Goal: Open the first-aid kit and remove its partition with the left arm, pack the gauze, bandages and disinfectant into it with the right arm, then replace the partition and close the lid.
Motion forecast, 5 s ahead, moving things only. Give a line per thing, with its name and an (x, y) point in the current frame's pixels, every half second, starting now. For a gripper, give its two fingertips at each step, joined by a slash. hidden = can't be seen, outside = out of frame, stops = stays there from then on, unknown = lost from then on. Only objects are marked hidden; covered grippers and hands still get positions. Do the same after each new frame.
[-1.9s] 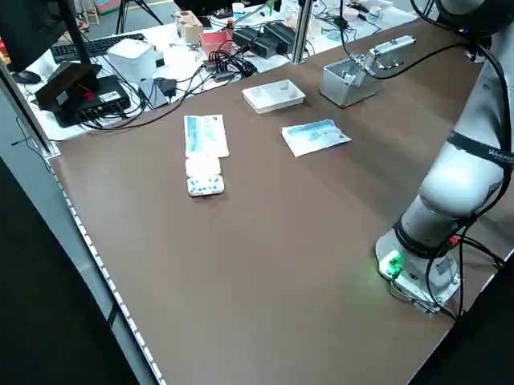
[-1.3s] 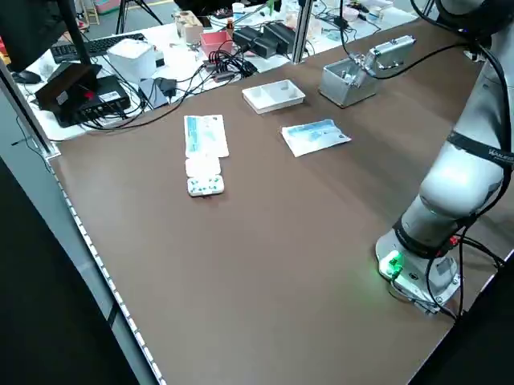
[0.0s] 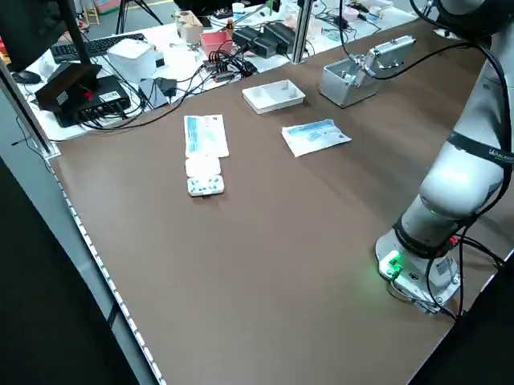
left gripper: outside outside outside outside outside outside outside (278, 48)/(300, 44) (274, 71)/(295, 65) (271, 92)/(291, 85) (270, 94)/(288, 89)
right gripper: outside outside outside (371, 47)/(379, 49) (356, 66)/(363, 67) outside outside outside outside outside outside

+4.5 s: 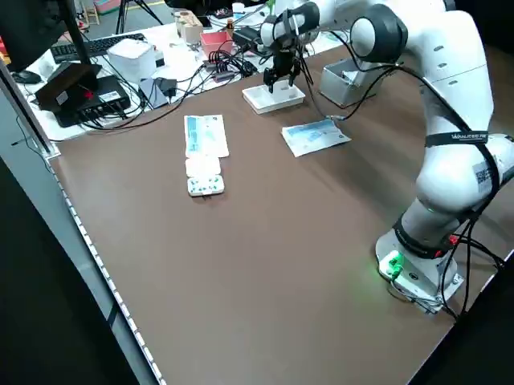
white plastic partition tray: (273, 96) (273, 96) (273, 96) (273, 96) (273, 96) (273, 96) (274, 96) (276, 87) (283, 72) (303, 56) (320, 45)
left gripper: (271, 91)/(291, 85) (270, 94)/(288, 88) (269, 97)/(286, 92) (269, 100)/(283, 95) (269, 101)/(280, 98) (269, 102)/(277, 99) (270, 100)/(274, 99) (271, 90)/(274, 90) (279, 75)/(282, 74) (301, 59)/(305, 58) (320, 48)/(323, 47)

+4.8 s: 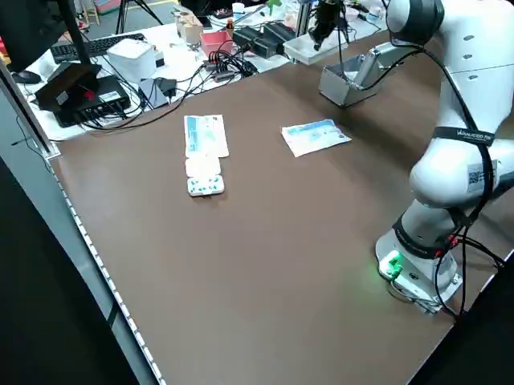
white plastic partition tray: (316, 47) (327, 42) (339, 37) (344, 40) (348, 45) (348, 50) (347, 55) (348, 57) (348, 57) stops
left gripper: (315, 50)/(318, 49) (327, 45)/(330, 44) (340, 40)/(343, 39) (344, 43)/(347, 42) (347, 48)/(350, 47) (347, 53)/(350, 53) (346, 59)/(349, 59) (346, 61)/(349, 60) (347, 61)/(350, 60) stops

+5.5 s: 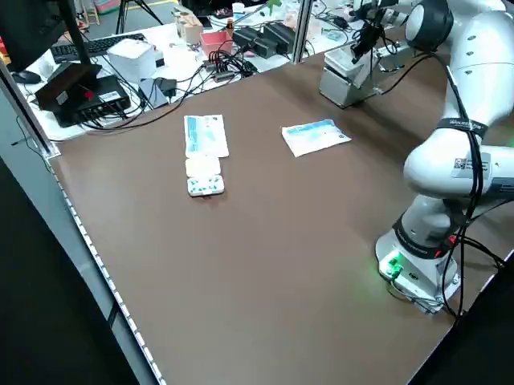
white plastic partition tray: (354, 58) (356, 57) (357, 58) (357, 60) (357, 61) (357, 62) (357, 63) (357, 63) (357, 63) (355, 66) (353, 69)

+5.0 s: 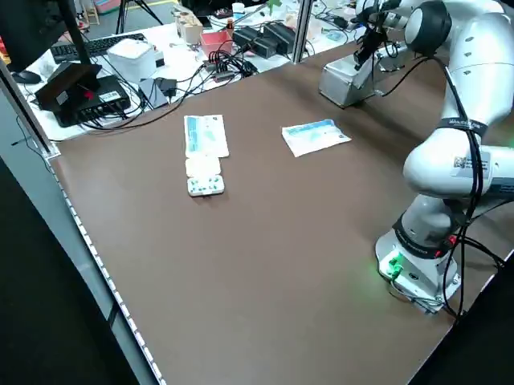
left gripper: (355, 69)/(358, 68) (355, 70)/(358, 69) (354, 71)/(357, 71) (354, 71)/(357, 70) (353, 71)/(357, 69) (353, 69)/(358, 66) (350, 63)/(361, 59) (348, 57)/(363, 51) (359, 34)/(375, 28) (382, 30)/(394, 26) (399, 38)/(406, 36)

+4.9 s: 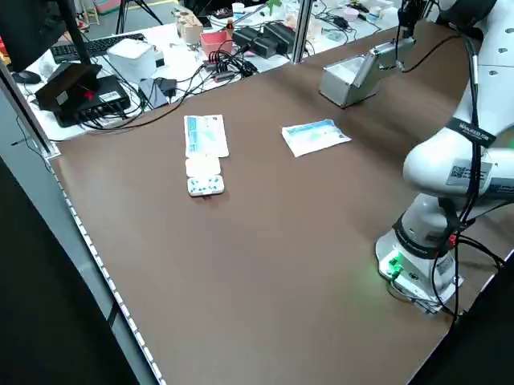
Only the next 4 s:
silver first-aid kit with hinged lid: (364, 72) (362, 71) (361, 69) (357, 73) (353, 77) stops
left gripper: (403, 37)/(410, 35) (389, 41)/(396, 39) (375, 44)/(381, 43) (364, 35)/(371, 33) (353, 23)/(361, 21) outside outside outside outside

